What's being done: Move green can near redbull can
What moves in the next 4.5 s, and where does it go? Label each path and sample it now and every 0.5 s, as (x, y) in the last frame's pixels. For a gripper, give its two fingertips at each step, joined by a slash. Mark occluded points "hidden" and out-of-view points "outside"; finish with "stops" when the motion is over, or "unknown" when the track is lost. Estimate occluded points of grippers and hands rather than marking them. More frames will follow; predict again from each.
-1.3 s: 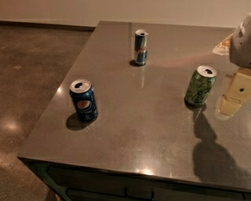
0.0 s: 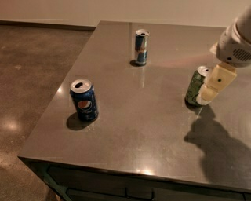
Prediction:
green soda can: (200, 86) (200, 86) (200, 86) (200, 86) (200, 85) (191, 76) (180, 65) (170, 59) (159, 56) (155, 57)
robot gripper: (200, 102)/(211, 51) (198, 99)/(211, 53) (195, 97)/(209, 55) (195, 93)/(204, 63) (195, 88)/(198, 73) (187, 79)/(190, 64) (176, 68)/(179, 54) (165, 61)/(168, 48) (154, 58)/(157, 46) (150, 58)/(154, 46)

